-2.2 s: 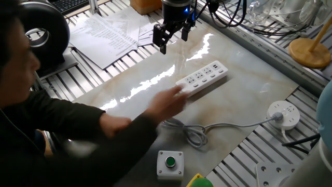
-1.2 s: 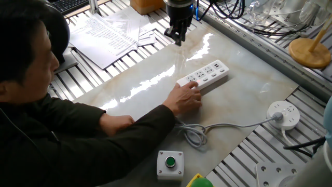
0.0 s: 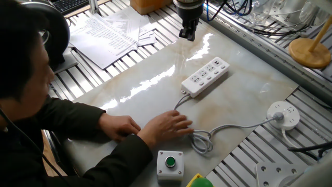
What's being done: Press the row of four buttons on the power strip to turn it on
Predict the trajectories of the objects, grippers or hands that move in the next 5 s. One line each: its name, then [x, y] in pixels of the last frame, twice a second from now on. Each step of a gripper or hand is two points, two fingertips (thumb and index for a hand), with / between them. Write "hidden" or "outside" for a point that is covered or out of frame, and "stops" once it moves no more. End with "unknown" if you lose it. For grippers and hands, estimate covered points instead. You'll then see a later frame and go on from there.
white rectangular power strip: [205, 77] [202, 79] [199, 82] [193, 84] [187, 86] [184, 86] [183, 84] [184, 81] [185, 78] stops
bundled grey power cord: [202, 136] [202, 136] [202, 137] [200, 137] [199, 136] [198, 136] [197, 134] stops
human hand on the left: [136, 132]/[141, 130] [136, 133]/[141, 130] [136, 133]/[141, 130] [136, 133]/[140, 130] [135, 133]/[139, 129] [135, 133]/[139, 128] [136, 133]/[139, 129] [135, 133]/[139, 128] [133, 131]/[137, 126] [131, 128]/[135, 124] [131, 127]/[135, 124]
human hand on the right: [174, 112]/[186, 117] [173, 111]/[183, 116] [172, 110]/[180, 115] [167, 110]/[174, 115] [161, 110]/[168, 115] [159, 109]/[165, 114] [158, 108]/[165, 112] [158, 106]/[165, 111] [159, 103]/[167, 105] [158, 101]/[169, 96] [160, 100]/[171, 94]
gripper: [190, 40]/[190, 40] [189, 39]/[189, 38] [194, 43]/[194, 43] [201, 43]/[201, 43] [193, 41]/[193, 40] [191, 34]/[191, 34] [194, 32]/[194, 31] [198, 38]/[198, 37] [202, 51]/[202, 51] [203, 57]/[203, 56] [202, 59]/[202, 58]

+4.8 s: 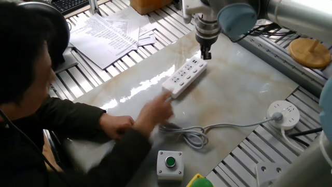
white rectangular power strip: [185, 77] [187, 75] [189, 72] [190, 70] [182, 77] [187, 71] [186, 72] stops
human hand on the left: [130, 127]/[134, 123] [133, 128]/[137, 124] [135, 128]/[140, 125] [137, 128]/[141, 125] stops
human hand on the right: [158, 100]/[170, 92] [162, 101]/[172, 97] [166, 102]/[174, 101] [167, 103]/[173, 103] [162, 104]/[168, 106] [168, 105]/[174, 106] [166, 105]/[172, 107] stops
gripper: [203, 57]/[203, 57] [201, 60]/[201, 60] [200, 63]/[200, 63] [190, 73]/[190, 73] [185, 78]/[185, 78] [181, 79]/[181, 79] [178, 76]/[178, 76] [179, 75]/[179, 75] [182, 76]/[182, 76] [182, 78]/[182, 78] [185, 74]/[185, 74]

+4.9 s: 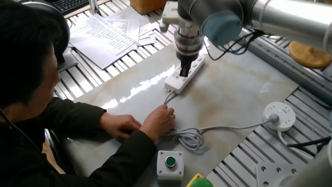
white rectangular power strip: [185, 73] [185, 73] [185, 73] [185, 73] [185, 73] [185, 73] [185, 73] [185, 73] [182, 75] [179, 79] [179, 79]
human hand on the right: [164, 106]/[171, 109] [164, 106]/[171, 109] [164, 106]/[171, 109] [164, 106]/[171, 109] [164, 106]/[171, 109] [164, 106]/[171, 109] [164, 106]/[171, 109] [164, 106]/[171, 109] [162, 108]/[169, 111] [159, 111]/[167, 114] [159, 111]/[167, 114]
gripper: [185, 76]/[185, 75] [187, 68]/[187, 68] [188, 68]/[188, 68] [188, 71]/[188, 71] [192, 67]/[192, 67] [194, 61]/[194, 61] [193, 61]/[193, 61] [194, 64]/[194, 64] [195, 64]/[195, 64] [196, 58]/[196, 58] [195, 62]/[195, 62]

